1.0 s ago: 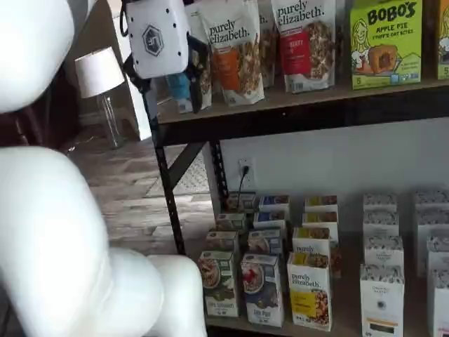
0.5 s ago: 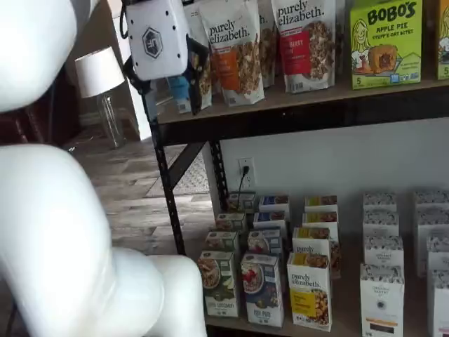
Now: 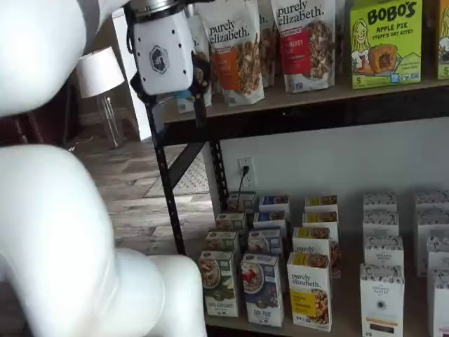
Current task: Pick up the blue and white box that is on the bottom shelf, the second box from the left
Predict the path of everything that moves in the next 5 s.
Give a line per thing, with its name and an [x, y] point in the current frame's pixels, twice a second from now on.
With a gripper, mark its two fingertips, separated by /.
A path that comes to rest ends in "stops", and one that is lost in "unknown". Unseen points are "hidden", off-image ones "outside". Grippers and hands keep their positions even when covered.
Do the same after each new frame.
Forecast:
gripper: [160, 125]/[199, 121] [175, 148]/[212, 144] [189, 168]/[223, 166] [201, 185]/[234, 184] [206, 201]/[237, 200] [210, 217]/[240, 216] [215, 230]/[245, 229] [223, 235]/[251, 234] [226, 241]/[254, 241] [230, 251]/[257, 251] [232, 254]/[259, 254]

